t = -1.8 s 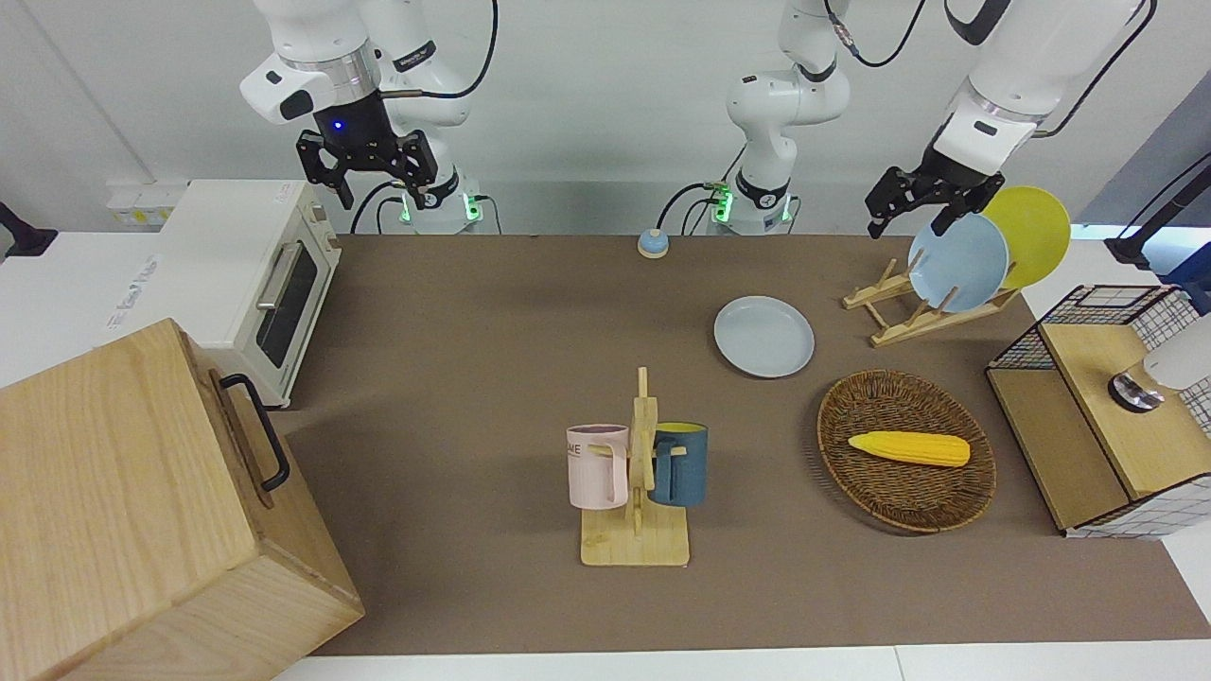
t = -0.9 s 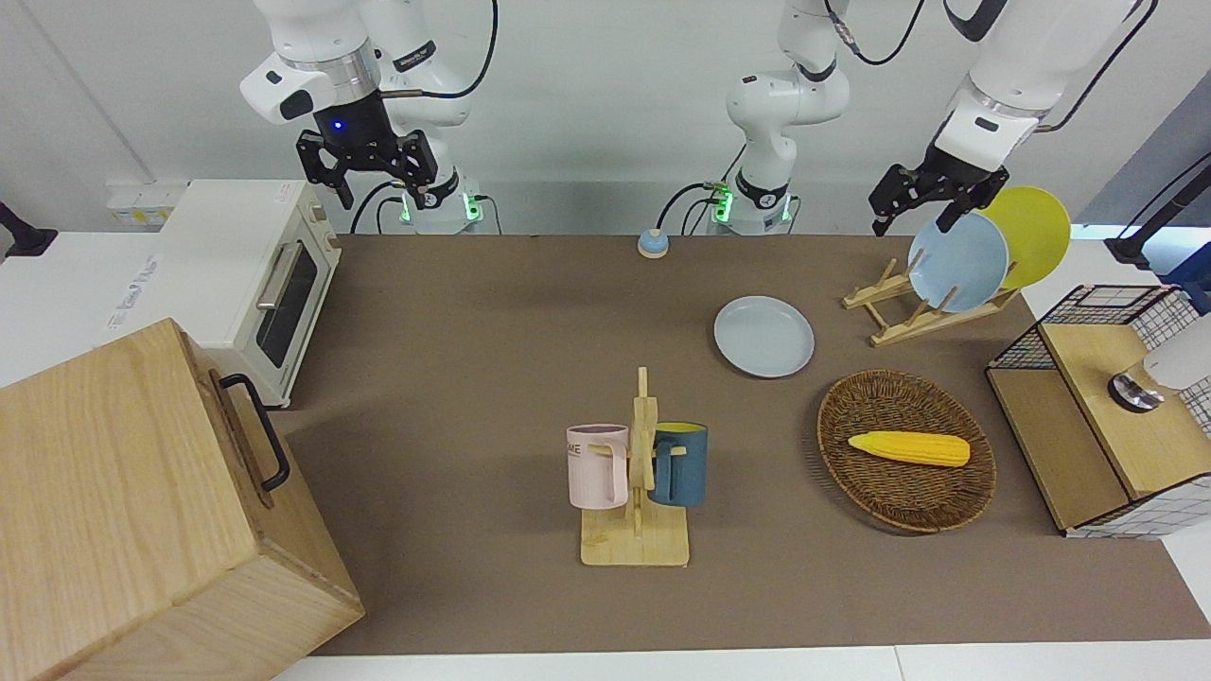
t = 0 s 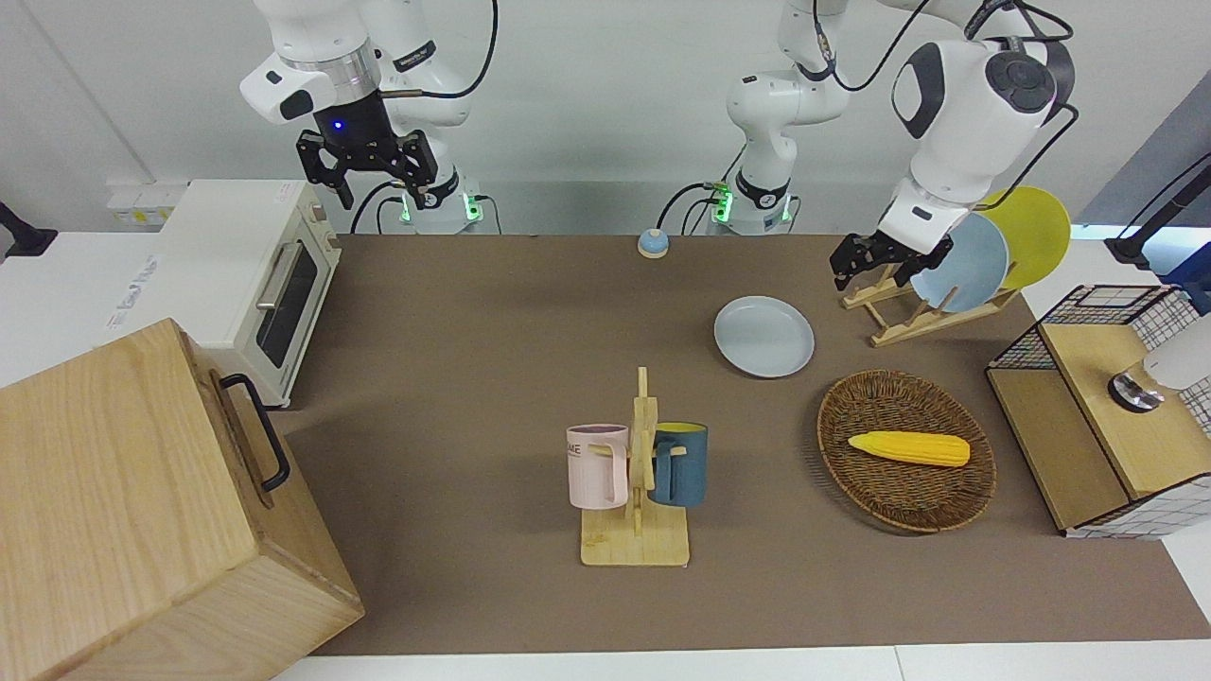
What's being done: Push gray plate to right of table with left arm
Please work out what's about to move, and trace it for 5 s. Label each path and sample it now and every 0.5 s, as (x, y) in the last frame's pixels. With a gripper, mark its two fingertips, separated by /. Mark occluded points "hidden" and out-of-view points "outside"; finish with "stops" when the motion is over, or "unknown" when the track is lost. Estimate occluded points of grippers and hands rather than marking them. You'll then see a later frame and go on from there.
gray plate: (764, 337) (764, 337) (764, 337) (764, 337) (766, 333) (764, 333) (757, 333) (728, 332) (699, 331) (667, 331) (638, 331)
robot's left gripper: (841, 285)/(895, 280) (819, 296)/(869, 291) (803, 310)/(848, 305) (792, 319)/(832, 314) (799, 325)/(814, 323) (801, 325)/(804, 324) (795, 324)/(796, 324) (768, 323)/(770, 323) (737, 321)/(738, 321) (701, 320)/(702, 319) (677, 319)/(678, 319)

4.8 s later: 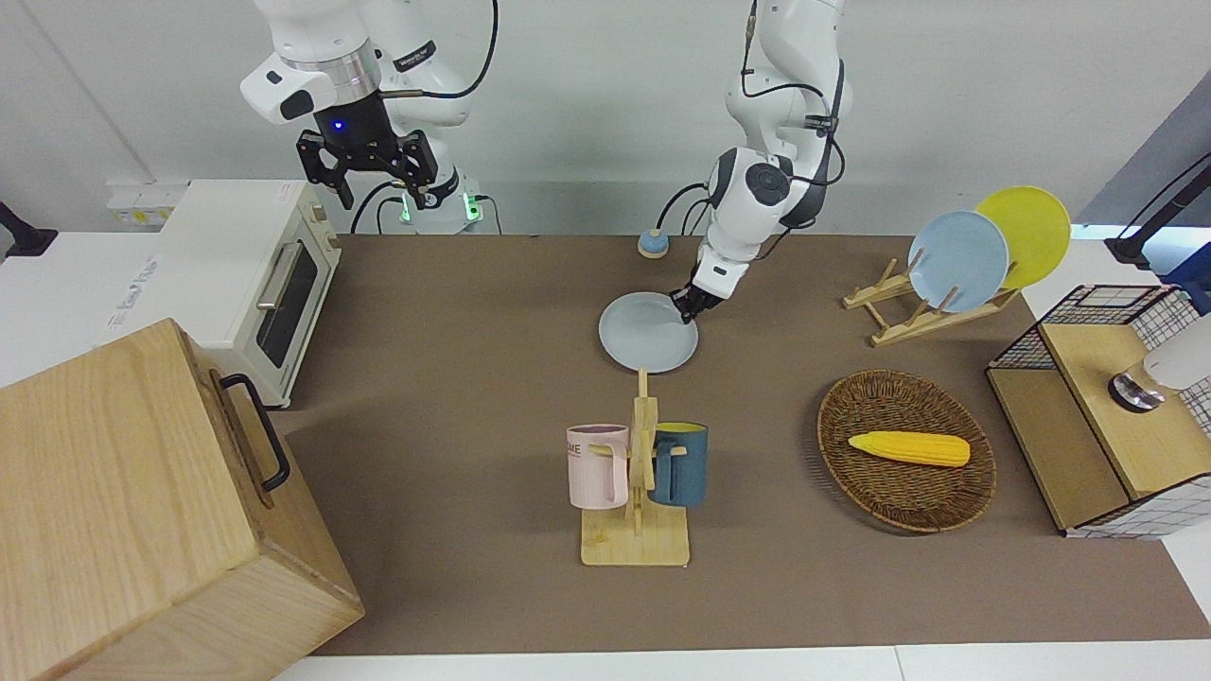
gray plate: (647, 331) (625, 332) (603, 333) (598, 335) (598, 335) (588, 337) (577, 339) (571, 340) (571, 340) (571, 340) (562, 339)
robot's left gripper: (685, 320)/(687, 319) (665, 319)/(666, 318) (640, 320)/(642, 320) (638, 321)/(639, 321) (638, 321)/(639, 321) (636, 321)/(637, 321) (615, 326)/(616, 326) (612, 327)/(613, 327) (612, 327)/(613, 327) (612, 327)/(613, 327) (595, 326)/(596, 326)

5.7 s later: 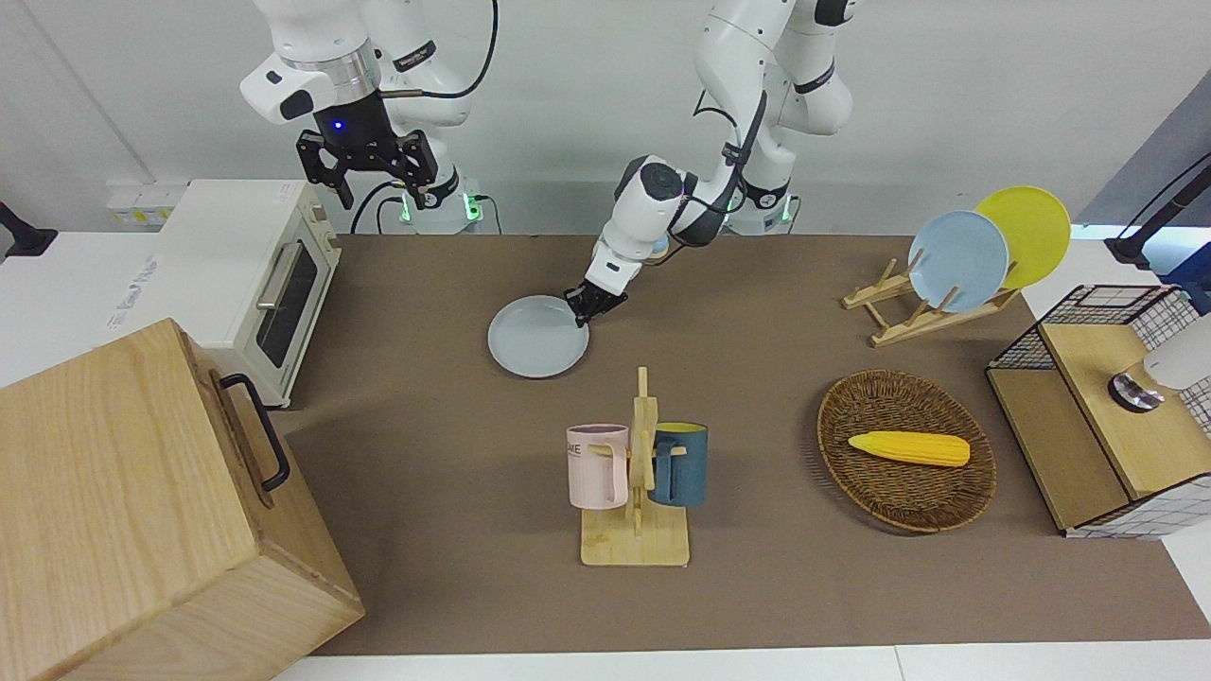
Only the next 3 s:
robot's left gripper: (579, 324)/(580, 324) (566, 322)/(582, 320) (564, 309)/(600, 303) (602, 301)/(643, 294) (690, 294)/(737, 290) (765, 286)/(818, 284) (840, 268)/(898, 265)

